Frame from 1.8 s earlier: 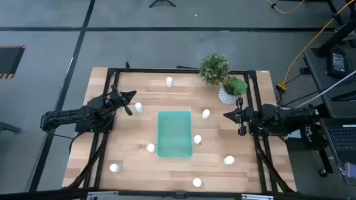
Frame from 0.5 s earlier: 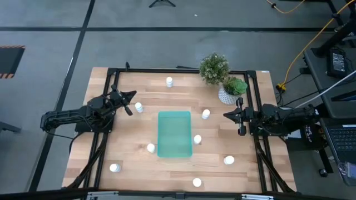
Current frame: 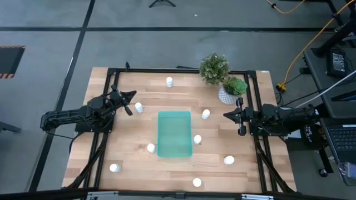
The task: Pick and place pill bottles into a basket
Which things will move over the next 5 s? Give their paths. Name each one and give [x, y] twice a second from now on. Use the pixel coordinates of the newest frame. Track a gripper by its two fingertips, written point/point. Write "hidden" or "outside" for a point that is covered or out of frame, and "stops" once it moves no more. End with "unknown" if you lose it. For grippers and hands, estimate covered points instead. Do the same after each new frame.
robot's left gripper: [137, 92]/[137, 92] [137, 92]/[137, 92] [137, 92]/[137, 92] [137, 92]/[137, 92] [137, 92]/[137, 92] [137, 92]/[137, 92] [137, 92]/[137, 92] [138, 95]/[139, 95] [141, 102]/[141, 102] [142, 102]/[142, 102] [142, 99]/[143, 102]
robot's right gripper: [224, 115]/[224, 115] [224, 116]/[224, 115] [224, 116]/[224, 115] [224, 116]/[224, 115] [224, 116]/[224, 115] [224, 116]/[224, 115] [224, 116]/[224, 115] [224, 115]/[224, 114] [225, 113]/[225, 112] [225, 108]/[225, 108] [225, 108]/[225, 107]

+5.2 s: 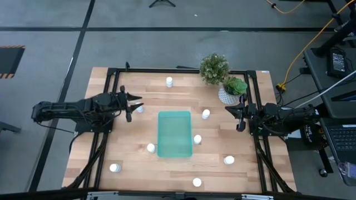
robot's left gripper: [143, 98]/[144, 104] [141, 97]/[144, 106] [138, 96]/[141, 105] [136, 100]/[141, 108] [134, 103]/[139, 111] [133, 103]/[140, 110] [132, 102]/[139, 108] [136, 102]/[142, 108] stops

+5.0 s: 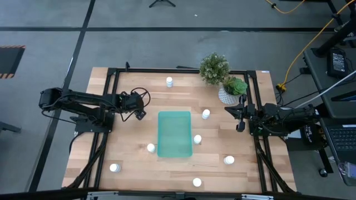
white pill bottle: hidden hidden hidden [144, 108] [146, 109] [159, 116] [164, 118] stops
robot's left gripper: [136, 102]/[142, 108] [137, 104]/[141, 107] [142, 106]/[145, 110] [142, 103]/[143, 108] [147, 106]/[147, 112] [159, 112]/[159, 118] [165, 115]/[165, 121] stops

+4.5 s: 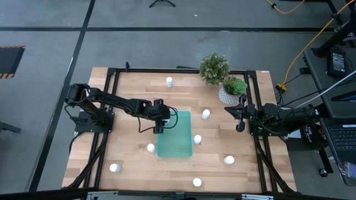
robot's left gripper: [167, 116]/[167, 122] [167, 116]/[167, 122] [167, 115]/[167, 121] [167, 113]/[167, 120] [166, 113]/[166, 120] [158, 111]/[157, 116] [151, 115]/[151, 115] [152, 114]/[152, 114] [151, 112]/[151, 113] stops
robot's right gripper: [225, 109]/[225, 108] [225, 109]/[225, 108] [225, 109]/[225, 108] [225, 109]/[225, 108] [225, 109]/[225, 108] [224, 109]/[224, 109] [224, 109]/[224, 109] [222, 110]/[222, 109] [216, 113]/[216, 113] [214, 116]/[214, 115] [213, 120]/[214, 113]

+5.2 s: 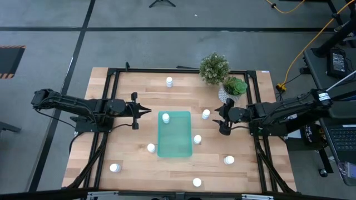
white pill bottle: [206, 114] [206, 114] [206, 114] [206, 114] [206, 114] [206, 114] [204, 114] [204, 111] [197, 113] [189, 116] [182, 118]
robot's right gripper: [212, 120]/[215, 111] [210, 120]/[213, 111] [207, 118]/[211, 110] [204, 117]/[208, 109] [204, 117]/[208, 109] [204, 116]/[206, 111] [203, 116]/[204, 111] [204, 113]/[205, 108] [197, 116]/[197, 110] [187, 121]/[186, 115] [183, 121]/[181, 115]

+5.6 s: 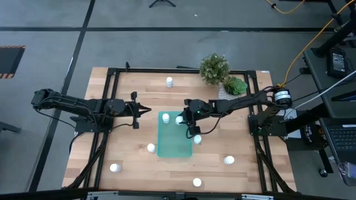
robot's right gripper: [179, 123]/[178, 117] [179, 122]/[178, 117] [179, 123]/[178, 117] [179, 122]/[178, 116] [179, 120]/[179, 114] [179, 120]/[179, 114] [180, 121]/[179, 114] [180, 121]/[179, 114] [179, 122]/[178, 113] [180, 118]/[179, 109] [189, 115]/[188, 105]

